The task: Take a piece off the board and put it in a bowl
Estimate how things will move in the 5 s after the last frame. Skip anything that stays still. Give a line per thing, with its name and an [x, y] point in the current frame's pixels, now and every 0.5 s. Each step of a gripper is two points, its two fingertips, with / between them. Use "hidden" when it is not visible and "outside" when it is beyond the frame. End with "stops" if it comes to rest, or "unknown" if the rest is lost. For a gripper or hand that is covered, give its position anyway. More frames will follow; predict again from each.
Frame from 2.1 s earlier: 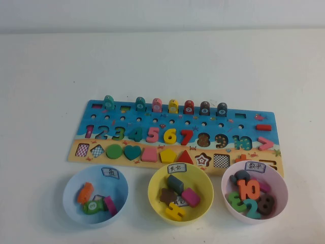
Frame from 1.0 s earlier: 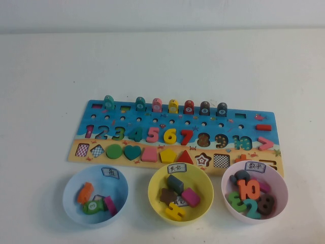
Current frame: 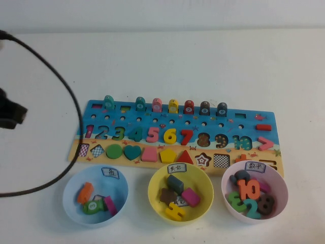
green round block: [114, 151] [114, 151] [114, 151] [114, 151] [114, 151] hidden hidden [114, 151] [113, 152] [112, 149] [115, 136]
robot's left gripper: [11, 122]/[11, 122] [99, 127]/[99, 127] [100, 138]/[114, 144] [105, 139]/[116, 151] [110, 133]/[115, 149] [111, 142]/[116, 157] [113, 143]/[118, 158] [112, 143]/[118, 157] [111, 147]/[116, 157] [109, 148]/[114, 157] [108, 129]/[113, 138]

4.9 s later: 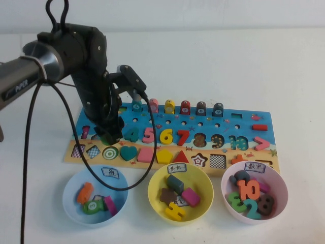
green round block: [109, 138] [141, 129] [185, 163] [187, 174] [185, 180] stops
magenta rectangular block: [190, 197] [190, 197] [190, 197] [191, 201] [192, 206] stops
robot's left gripper: [107, 132]/[113, 141] [141, 123]/[148, 132] [187, 149]/[191, 162] [187, 160]/[191, 173] [174, 146]/[182, 161] [148, 110]/[148, 110] [93, 142]/[94, 142] [48, 134]/[48, 134] [4, 198]/[4, 198] outside outside

